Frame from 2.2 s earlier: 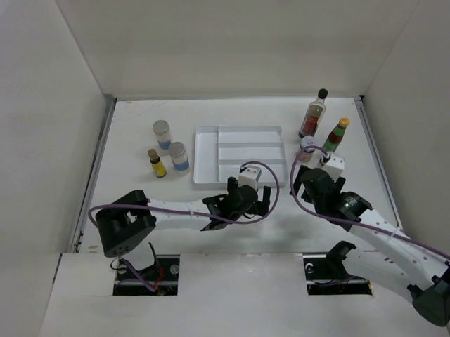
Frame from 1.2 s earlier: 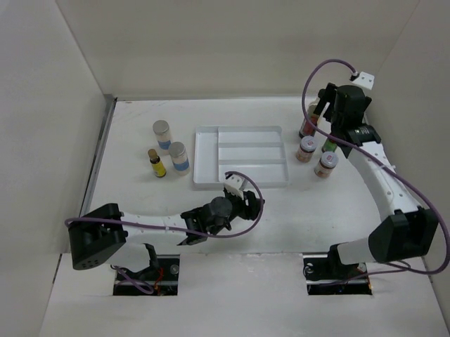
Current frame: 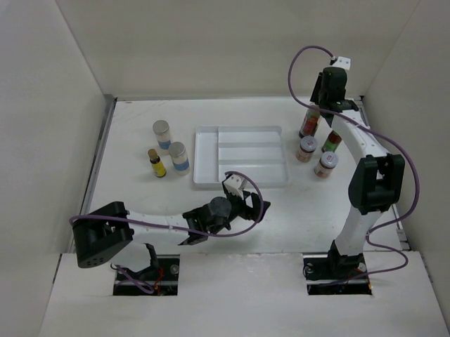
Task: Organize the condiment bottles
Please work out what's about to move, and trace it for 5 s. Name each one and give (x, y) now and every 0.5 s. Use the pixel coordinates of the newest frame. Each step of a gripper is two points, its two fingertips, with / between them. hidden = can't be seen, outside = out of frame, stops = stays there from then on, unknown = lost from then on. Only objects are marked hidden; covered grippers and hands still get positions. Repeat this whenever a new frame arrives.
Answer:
tall clear bottle with black cap: (312, 116) (303, 94) (268, 99) (229, 116) stops
green-labelled sauce bottle with yellow cap: (335, 137) (335, 137) (335, 137) (335, 137) (335, 137) (335, 137) hidden (335, 137) (335, 137) (330, 129) (310, 116)
robot's left gripper: (250, 192)/(270, 202) (224, 172)/(242, 177) (180, 177)/(199, 173) (176, 192)/(195, 188) (180, 194)/(200, 190) (180, 193)/(199, 190) (182, 193)/(201, 190) (188, 192)/(209, 189) (193, 187)/(213, 184) (197, 183)/(218, 181) (198, 182)/(218, 180)
robot's right gripper: (319, 93)/(327, 95) (318, 68)/(328, 70) (247, 77)/(256, 77) (228, 89)/(237, 89) (229, 96)/(238, 96) (236, 91)/(259, 93) (331, 108)/(353, 119) (339, 121)/(356, 130) (340, 120)/(348, 125) (340, 110)/(349, 113) (312, 87)/(322, 89)

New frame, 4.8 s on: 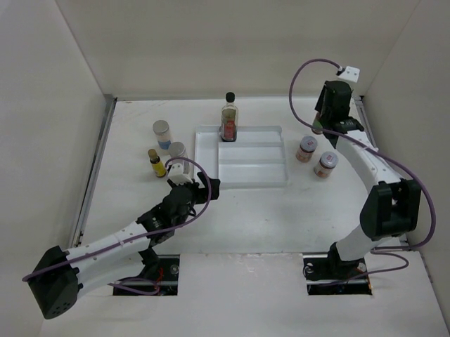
green-labelled sauce bottle with yellow cap: (323, 117) (281, 114) (270, 124) stops
short brown jar with white lid: (306, 149) (306, 149) (306, 149) (306, 149) (306, 149) (306, 149) (305, 149) (302, 148) (276, 142) (273, 145) (273, 145)
robot's right gripper: (325, 98)/(335, 101) (283, 94)/(292, 96) (272, 109)/(281, 110) (273, 111)/(292, 114) (299, 134)/(319, 141) (301, 134)/(319, 141) (301, 140)/(319, 146) (299, 141)/(315, 145) (269, 135)/(285, 136) (265, 139)/(283, 140) (319, 133)/(340, 145)

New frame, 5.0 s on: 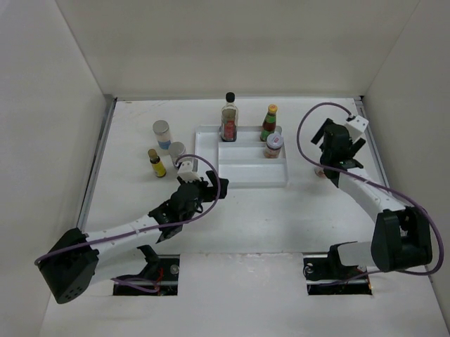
short brown jar with white lid: (326, 164) (324, 164) (307, 162) (289, 165) (273, 167) stops
robot's left gripper: (207, 181)/(227, 179) (212, 182)/(231, 182) (211, 183)/(230, 183) (208, 182)/(228, 181) (192, 174)/(213, 169) (160, 153)/(182, 142) (163, 150)/(186, 141) (169, 152)/(184, 147) (177, 126)/(194, 121) (195, 122)/(210, 119) (194, 122)/(213, 118)
robot's right gripper: (322, 135)/(343, 147) (319, 154)/(337, 163) (310, 155)/(326, 161) (272, 158)/(288, 160) (264, 155)/(286, 157) (293, 139)/(300, 141) (279, 145)/(299, 152) stops

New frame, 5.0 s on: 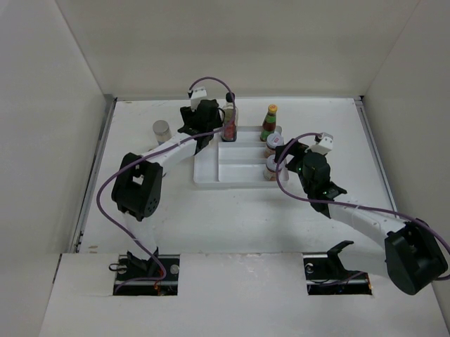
small yellow-labelled bottle: hidden hidden (157, 164) (157, 164) (157, 164) (186, 144) (205, 145) hidden (207, 145) stops
robot's left gripper: (194, 122)/(213, 118) (174, 117)/(197, 110) (138, 150)/(157, 139) (143, 155)/(158, 147) (147, 154)/(154, 150) (172, 135)/(180, 131) (197, 134)/(205, 132) (198, 135)/(212, 131) (172, 127)/(194, 118) (149, 136)/(170, 124) (153, 131)/(171, 122)
robot's right gripper: (277, 147)/(297, 153) (280, 148)/(293, 152) (282, 148)/(292, 151) (281, 147)/(293, 151) (281, 147)/(293, 151) (281, 148)/(294, 152) (281, 148)/(294, 152) (281, 147)/(294, 152) (280, 147)/(295, 152) (278, 146)/(298, 153) (294, 144)/(312, 153)

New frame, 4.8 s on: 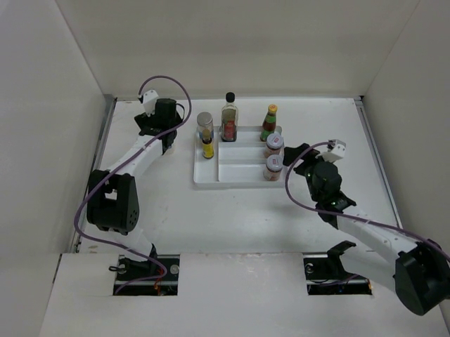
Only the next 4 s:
blue-labelled shaker with silver lid: (165, 137) hidden hidden (189, 153) (205, 161) (204, 165) stops
robot's left gripper: (152, 130)/(171, 120) (154, 131)/(167, 124) (161, 137)/(177, 132) (187, 144)/(204, 142) (200, 148)/(216, 147) (194, 153)/(210, 152) (194, 158)/(211, 156) (176, 149)/(204, 143) (135, 180)/(154, 160)
robot's right gripper: (287, 147)/(306, 154) (304, 145)/(320, 156) (304, 146)/(320, 157) (307, 145)/(322, 156) (306, 145)/(321, 157) (305, 146)/(320, 157) (305, 146)/(320, 157) (304, 147)/(320, 158) (304, 149)/(320, 161)

